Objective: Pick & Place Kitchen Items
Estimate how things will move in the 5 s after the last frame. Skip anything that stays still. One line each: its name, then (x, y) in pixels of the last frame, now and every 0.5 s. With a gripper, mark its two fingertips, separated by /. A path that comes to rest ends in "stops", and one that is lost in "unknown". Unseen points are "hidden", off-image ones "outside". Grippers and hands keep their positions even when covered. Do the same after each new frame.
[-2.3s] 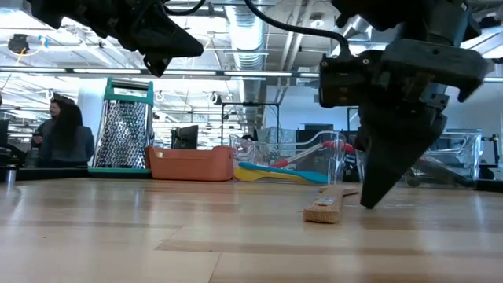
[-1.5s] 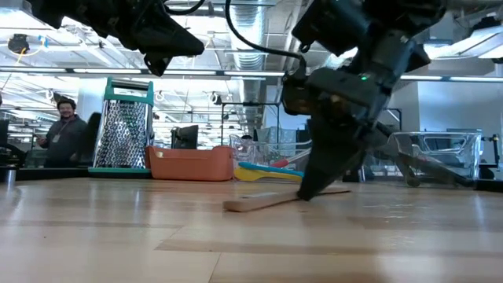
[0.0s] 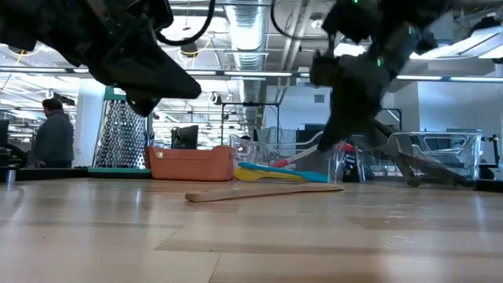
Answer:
wooden spatula: (265, 193) (265, 193) (265, 193) (253, 197) (274, 197) (273, 197) (273, 197) (277, 195) (279, 194) stops
robot's left gripper: (198, 90)/(198, 90) (205, 84)/(205, 84) (201, 103)/(201, 103) (203, 105)/(203, 105) (199, 103)/(199, 103) (206, 90)/(206, 90) (227, 156)/(227, 156) (205, 205)/(205, 205) (218, 207)/(218, 207) (215, 194)/(215, 194) (193, 145)/(193, 145)
robot's right gripper: (319, 148)/(319, 148) (319, 166)/(319, 166) (318, 176)/(318, 176) (329, 186)/(329, 186) (355, 183)/(355, 183) (330, 147)/(330, 147) (323, 148)/(323, 148) (324, 149)/(324, 149) (346, 160)/(346, 160) (368, 179)/(368, 179) (381, 191)/(381, 191)

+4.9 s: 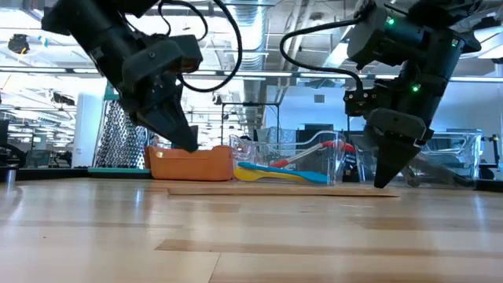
wooden spatula: (283, 191) (274, 191) (270, 190) (274, 190) (276, 190) (277, 190) (273, 190) (262, 190) (251, 191) (244, 192) (242, 192)
robot's left gripper: (195, 152)/(195, 152) (178, 157)/(178, 157) (172, 166)/(172, 166) (165, 191)/(165, 191) (157, 199)/(157, 199) (167, 189)/(167, 189) (180, 183)/(180, 183) (175, 186)/(175, 186) (165, 186)/(165, 186) (145, 175)/(145, 175) (134, 122)/(134, 122)
robot's right gripper: (379, 188)/(379, 188) (374, 190)/(374, 190) (367, 186)/(367, 186) (366, 184)/(366, 184) (351, 166)/(351, 166) (363, 182)/(363, 182) (353, 198)/(353, 198) (323, 180)/(323, 180) (311, 178)/(311, 178) (300, 176)/(296, 172) (297, 180)/(288, 177)

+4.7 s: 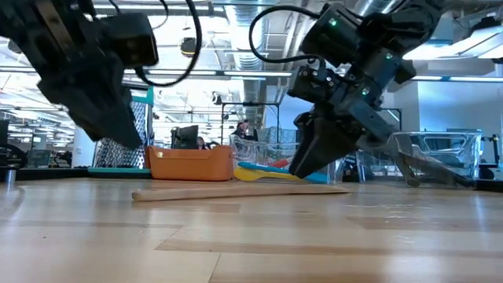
wooden spatula: (242, 192) (244, 191) (256, 189) (255, 189) (254, 189) (266, 189) (269, 189) (271, 189) (271, 189) (272, 189) (277, 189)
robot's left gripper: (139, 149)/(139, 149) (134, 123)/(134, 123) (138, 123)/(138, 123) (144, 123)/(144, 123) (139, 179)/(139, 179) (149, 192)/(149, 192) (153, 191)/(153, 191) stops
robot's right gripper: (300, 175)/(293, 173) (299, 202)/(289, 196) (296, 202)/(293, 200) (290, 194)/(290, 194) (285, 189)/(285, 189) (285, 188)/(285, 188) (274, 181)/(270, 179) (269, 180)/(264, 177) (280, 188)/(274, 185) (296, 197)/(289, 194) (301, 200)/(298, 199)

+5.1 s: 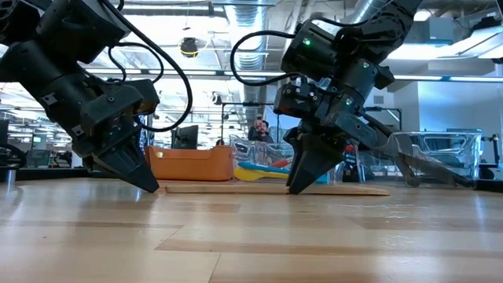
wooden spatula: (277, 189) (276, 153) (273, 108) (274, 121) (276, 138) (276, 150) stops
robot's left gripper: (154, 190)/(154, 190) (153, 190)/(153, 190) (151, 186)/(151, 186) (157, 173)/(157, 173) (158, 173)/(158, 173) (158, 173)/(158, 173) (163, 168)/(163, 168) (178, 64)/(178, 64) outside outside outside
robot's right gripper: (301, 200)/(298, 199) (291, 184)/(288, 184) (282, 114)/(282, 114) (269, 97)/(271, 97) (274, 140)/(276, 139) (273, 133)/(282, 130) (299, 64)/(301, 67) (323, 17)/(323, 17) (351, 13)/(351, 13) outside outside

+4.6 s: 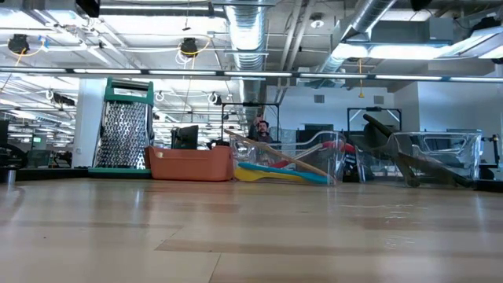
robot's left gripper: outside outside outside outside outside outside outside outside outside (98, 35)/(98, 35) (99, 50)/(99, 50)
robot's right gripper: outside outside outside outside outside outside outside outside outside (471, 15)/(471, 15) (488, 25)/(488, 25)

